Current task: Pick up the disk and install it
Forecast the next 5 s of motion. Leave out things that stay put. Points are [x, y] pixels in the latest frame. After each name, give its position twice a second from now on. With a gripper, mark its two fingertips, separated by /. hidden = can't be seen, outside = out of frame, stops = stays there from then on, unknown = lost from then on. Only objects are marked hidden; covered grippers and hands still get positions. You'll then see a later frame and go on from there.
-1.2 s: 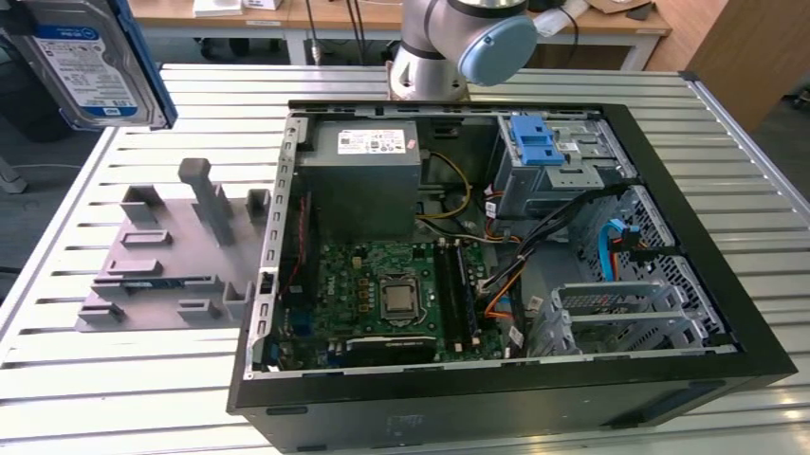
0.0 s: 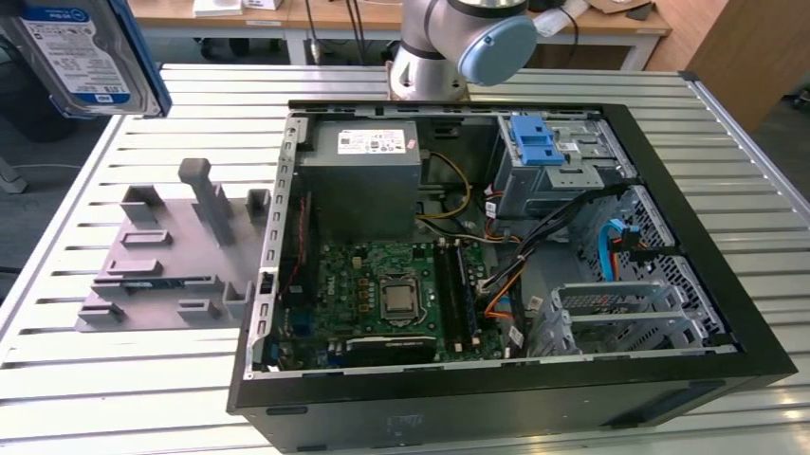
hard disk in blue caddy: [81, 45] [78, 40] [75, 35] [72, 30] [68, 25] [66, 21] [65, 19] [69, 20] [75, 20] stops
gripper: [32, 8]/[16, 22] [27, 1]/[12, 16] outside/[7, 9] outside/[1, 1] outside outside outside outside outside outside outside

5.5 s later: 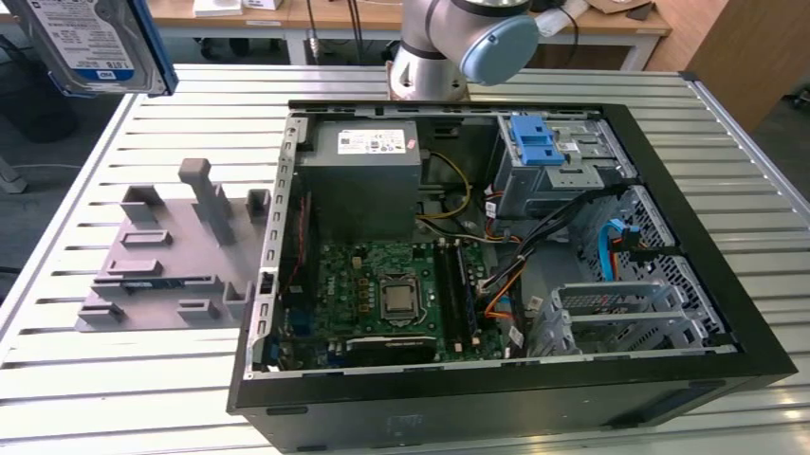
hard disk in blue caddy: [82, 20] [83, 20] [84, 20] [84, 20] [90, 21] [96, 21] [102, 21] [104, 21] [104, 22] stops

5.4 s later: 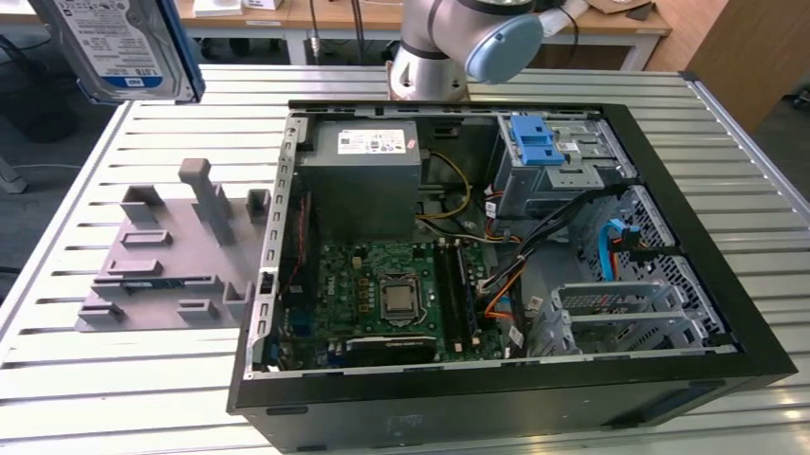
hard disk in blue caddy: [113, 28] [120, 29] [123, 31] [125, 33] [125, 33] [126, 34] [127, 34] [130, 36] [134, 40] [138, 44] [146, 46]
gripper: outside outside outside outside/[57, 1] outside/[57, 1] outside/[57, 2] outside/[58, 2] outside/[65, 2] outside/[69, 5] outside/[66, 10] outside/[72, 14]

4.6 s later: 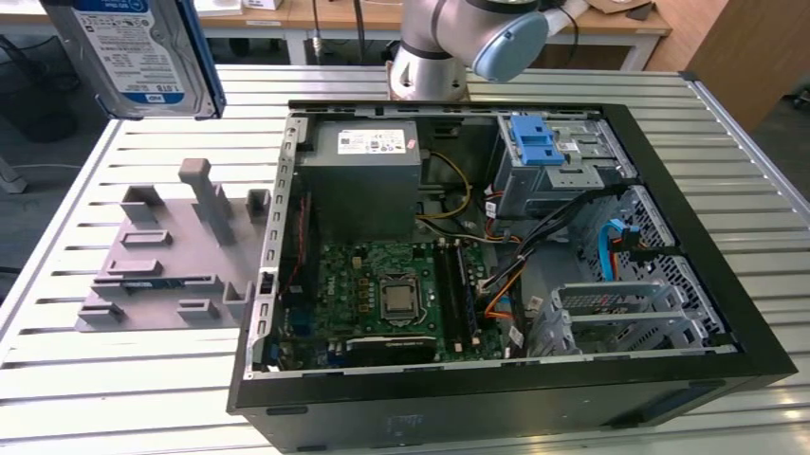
hard disk in blue caddy: [139, 44] [148, 47] [160, 50] [176, 52] [191, 53] [206, 54] [217, 56] [225, 60] [232, 63] [236, 66] [241, 70]
gripper: outside/[66, 11] outside/[74, 15] [105, 1]/[91, 17] [122, 2]/[108, 19] [138, 4]/[126, 20] [154, 5]/[143, 22] [166, 7]/[155, 24] [174, 10]/[164, 27] [179, 13]/[169, 30] [182, 16]/[172, 34] [188, 20]/[178, 38]

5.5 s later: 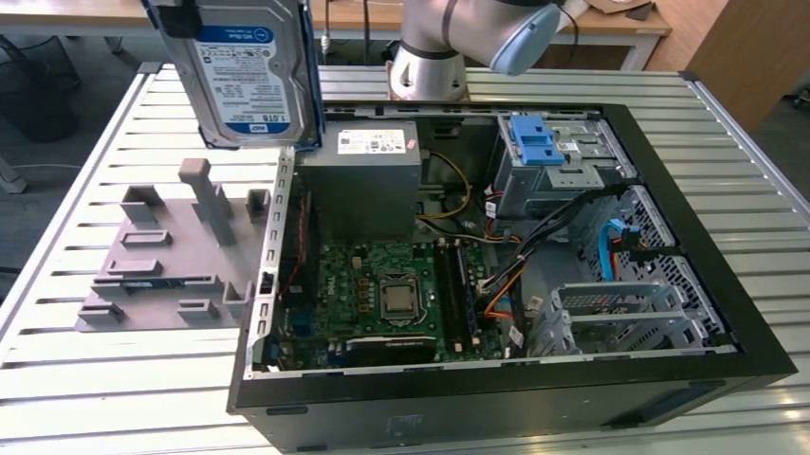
hard disk in blue caddy: [249, 73] [262, 75] [276, 77] [291, 78] [309, 79] [327, 79] [345, 80] [363, 81] [383, 82] [402, 83] [421, 84]
gripper: [198, 23]/[188, 41] [211, 25]/[202, 44] [226, 27]/[218, 45] [244, 29]/[237, 47] [262, 30]/[256, 49] [281, 32]/[275, 50] [299, 33]/[294, 52] [318, 35]/[315, 54] [344, 38]/[342, 57] [361, 39]/[360, 58] [379, 41]/[379, 60]

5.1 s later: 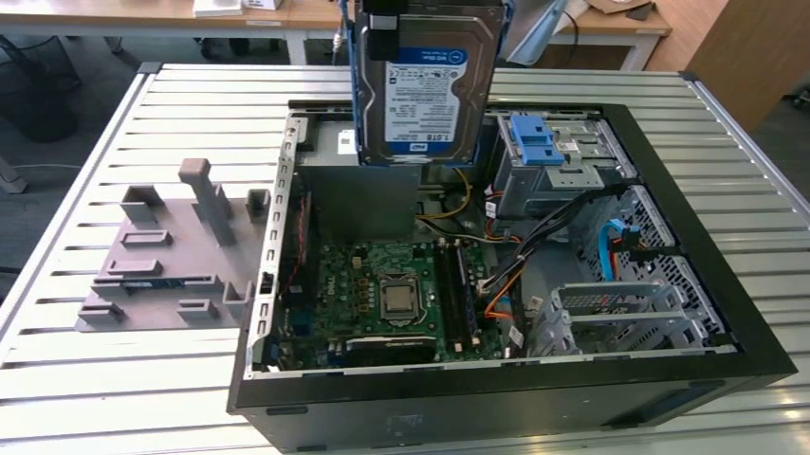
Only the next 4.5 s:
hard disk in blue caddy: [425, 85] [438, 86] [443, 86] [443, 87] [444, 90] [446, 97] [447, 105] [450, 110] [456, 112] [464, 118]
gripper: [382, 41]/[382, 60] [397, 42]/[398, 61] [397, 42]/[399, 62] [398, 42]/[399, 62] [398, 44]/[399, 63] [398, 49]/[399, 69] [400, 58]/[401, 79] [401, 67]/[403, 89] [411, 69]/[413, 91] [420, 74]/[423, 97]

